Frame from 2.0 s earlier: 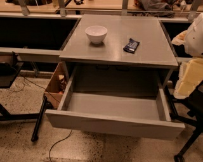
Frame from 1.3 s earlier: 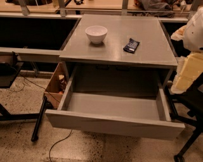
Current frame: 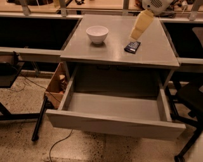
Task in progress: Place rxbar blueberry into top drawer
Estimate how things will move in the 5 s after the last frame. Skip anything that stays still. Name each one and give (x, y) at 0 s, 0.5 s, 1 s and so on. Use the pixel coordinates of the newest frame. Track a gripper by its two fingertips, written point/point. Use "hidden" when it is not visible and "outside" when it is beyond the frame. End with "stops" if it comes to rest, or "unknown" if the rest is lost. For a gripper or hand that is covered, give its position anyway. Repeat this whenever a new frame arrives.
robot gripper with yellow fingers: (132, 40)/(148, 12) (115, 38)/(133, 12) (111, 38)/(135, 16) (117, 37)/(146, 20) (118, 36)/(152, 22) (117, 37)/(154, 26) (116, 41)/(153, 30) (116, 44)/(151, 33) (115, 47)/(149, 37) (115, 49)/(147, 41) (116, 50)/(148, 47)

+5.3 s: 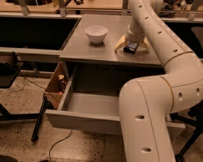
dark blue rxbar blueberry bar: (132, 46) (131, 46) (131, 45) (132, 43) (139, 33) (144, 29) (148, 25) (152, 22) (156, 19) (147, 55) (142, 84)
robot gripper with yellow fingers: (116, 51)/(148, 51) (119, 50)/(144, 50) (122, 50)/(139, 50) (125, 47)/(137, 47) (131, 37)/(144, 37) (136, 33)/(149, 32) (140, 30)/(154, 29) (145, 27)/(159, 26) (149, 25)/(163, 23) (143, 63)/(155, 60) (138, 90)/(149, 87)

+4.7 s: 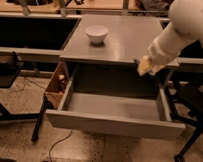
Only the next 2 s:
dark blue rxbar blueberry bar: (144, 67) (141, 92) (139, 103) (139, 104) (138, 105)
robot gripper with yellow fingers: (141, 75)/(152, 73) (136, 97)/(147, 94) (135, 108)/(146, 103) (135, 109)/(146, 105) (134, 109)/(146, 105)

